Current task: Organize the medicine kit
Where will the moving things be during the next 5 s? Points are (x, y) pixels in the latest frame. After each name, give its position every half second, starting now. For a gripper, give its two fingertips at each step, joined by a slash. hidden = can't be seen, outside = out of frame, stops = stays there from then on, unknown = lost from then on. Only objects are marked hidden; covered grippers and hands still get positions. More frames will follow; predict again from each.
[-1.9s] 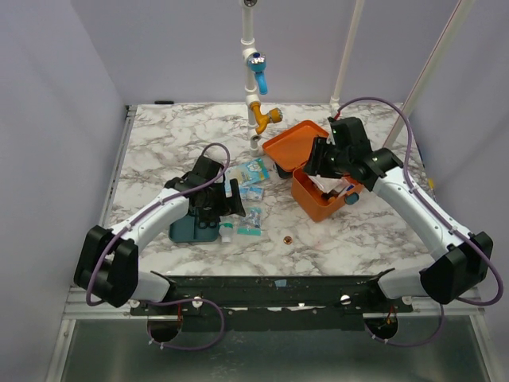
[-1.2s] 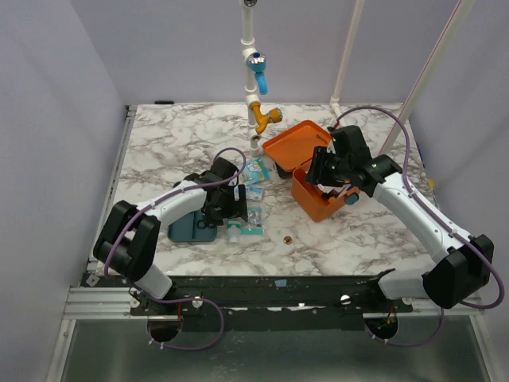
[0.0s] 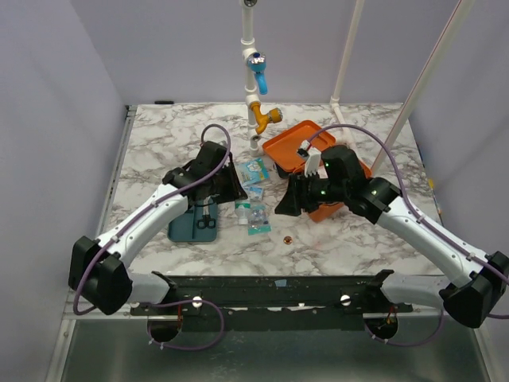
white bottle with green label: (243, 210) (246, 210) (248, 210) (250, 210) (259, 208) hidden hidden hidden hidden hidden hidden
robot's left gripper: (238, 198)/(245, 196) (240, 198)/(246, 194) (243, 203)/(249, 198) (244, 201)/(249, 197) (241, 203)/(256, 193) (233, 194)/(252, 186) (226, 203)/(247, 197) (223, 212)/(243, 207) stops
robot's right gripper: (276, 210)/(286, 206) (257, 216)/(269, 212) (247, 224)/(260, 219) (249, 226)/(252, 225) (257, 223)/(263, 221) (290, 196)/(297, 194) (325, 181)/(332, 181) (326, 185)/(332, 187) (323, 176)/(334, 184) (319, 164)/(331, 172) (276, 190)/(291, 189)

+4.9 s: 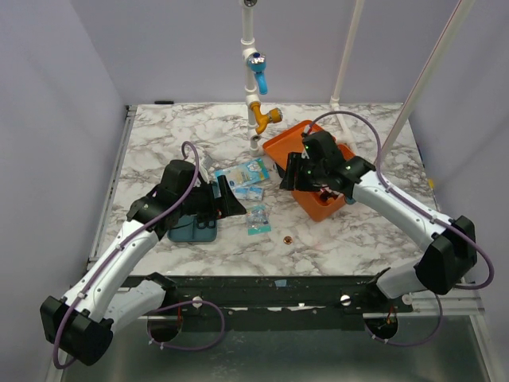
clear zip bag with teal strip: (258, 220) (258, 220) (258, 220) (258, 220) (258, 218) (261, 219) (266, 211) (293, 187) (324, 173) (329, 172) (329, 174)
robot's left gripper: (225, 215)/(245, 210) (219, 216)/(242, 210) (216, 216)/(239, 209) (214, 217)/(237, 210) (214, 218)/(237, 211) stops
robot's right gripper: (282, 185)/(297, 186) (259, 204)/(275, 202) (261, 213)/(276, 211) (257, 212)/(272, 210) (259, 212)/(268, 211) (263, 215)/(263, 215) (268, 205)/(268, 205) (301, 180)/(301, 180) (335, 167)/(335, 167) (339, 169)/(344, 171) (331, 158)/(343, 164)

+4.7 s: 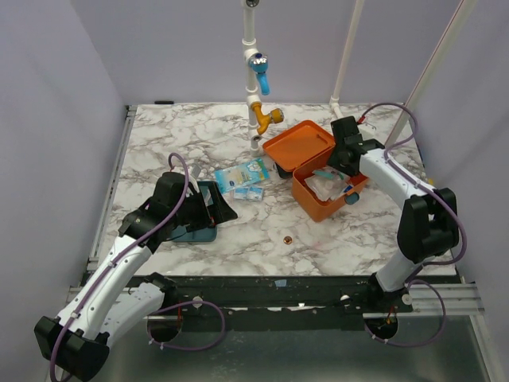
small blue and white packet: (249, 193) (249, 193) (249, 193) (249, 193) (249, 193) (249, 193) (249, 193) (252, 195) (261, 188) (297, 173) (316, 178)
robot's left gripper: (213, 221)/(236, 214) (213, 221)/(236, 214) (212, 219)/(235, 212) (210, 219)/(233, 213) (208, 222)/(231, 216) (206, 223)/(229, 217) stops
robot's right gripper: (335, 165)/(346, 170) (323, 153)/(337, 159) (275, 171)/(292, 170) (251, 190)/(269, 188) (243, 200)/(261, 199) (239, 192)/(253, 192) (244, 192)/(248, 192) (251, 199)/(251, 199) (257, 188)/(257, 188) (305, 169)/(305, 169) (324, 176)/(324, 176)

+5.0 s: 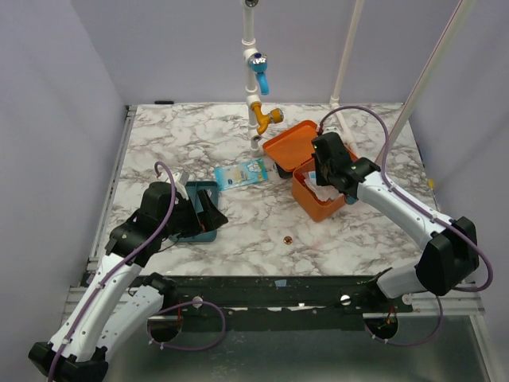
small blue and white packet: (317, 178) (315, 187) (316, 188) (317, 190) (318, 191) hidden (318, 189) (318, 189) (318, 189) hidden hidden
large light-blue printed pouch: (242, 174) (242, 174) (242, 174) (242, 174) (242, 174) (242, 174) (242, 174) (242, 174) (242, 172) (244, 167) (247, 164)
robot's left gripper: (202, 225)/(226, 219) (202, 224)/(226, 219) (204, 222)/(228, 218) (205, 221)/(228, 216) (204, 221)/(228, 216) (203, 221)/(226, 217) (200, 227)/(223, 223) (198, 232)/(221, 229) (198, 234)/(221, 231) stops
robot's right gripper: (324, 175)/(324, 175) (316, 187)/(316, 187) (313, 179)/(323, 178) (302, 162)/(317, 160) (264, 185)/(278, 183) (247, 196)/(262, 199) (240, 197)/(254, 206) (240, 193)/(252, 203) (238, 180)/(249, 191) (243, 170)/(249, 178) (248, 170)/(250, 173)

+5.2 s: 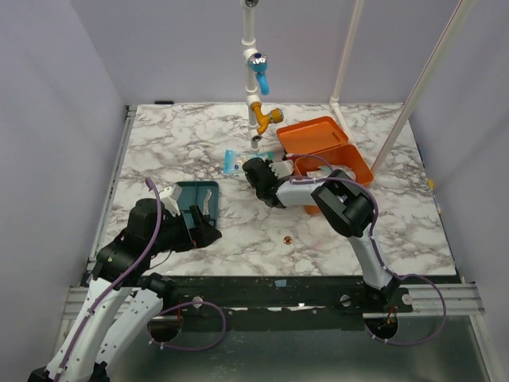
large light-blue printed pouch: (249, 163) (253, 165) (250, 175) (247, 171) (287, 168) (335, 166) (340, 170) (333, 177) (329, 177) stops
robot's left gripper: (197, 237)/(220, 233) (197, 237)/(220, 233) (197, 236)/(220, 232) (196, 234)/(220, 230) (197, 231)/(221, 226) (199, 227)/(222, 223) stops
robot's right gripper: (252, 170)/(252, 170) (256, 173)/(256, 173) (256, 180)/(256, 180) (255, 175)/(255, 175) (295, 174)/(295, 174) (345, 170)/(345, 170) (349, 173)/(349, 173) (332, 187)/(332, 187) (328, 186)/(333, 188) (334, 168)/(344, 172) (325, 172)/(336, 177)

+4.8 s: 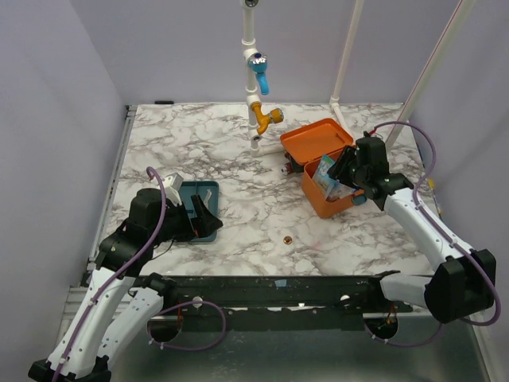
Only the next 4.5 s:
large light-blue printed pouch: (327, 177) (326, 177) (301, 184) (282, 182) (289, 183) (289, 193) (290, 196) stops
orange medicine box with lid: (330, 168) (330, 168) (305, 176) (287, 183) stops
robot's right gripper: (330, 171)/(342, 176) (321, 182)/(324, 184) (300, 189)/(300, 189) (277, 187)/(277, 187) (292, 180)/(292, 181) (293, 183)/(301, 191) (298, 171)/(301, 173) (297, 184)/(297, 184) (301, 194)/(301, 194) (300, 192)/(300, 192)

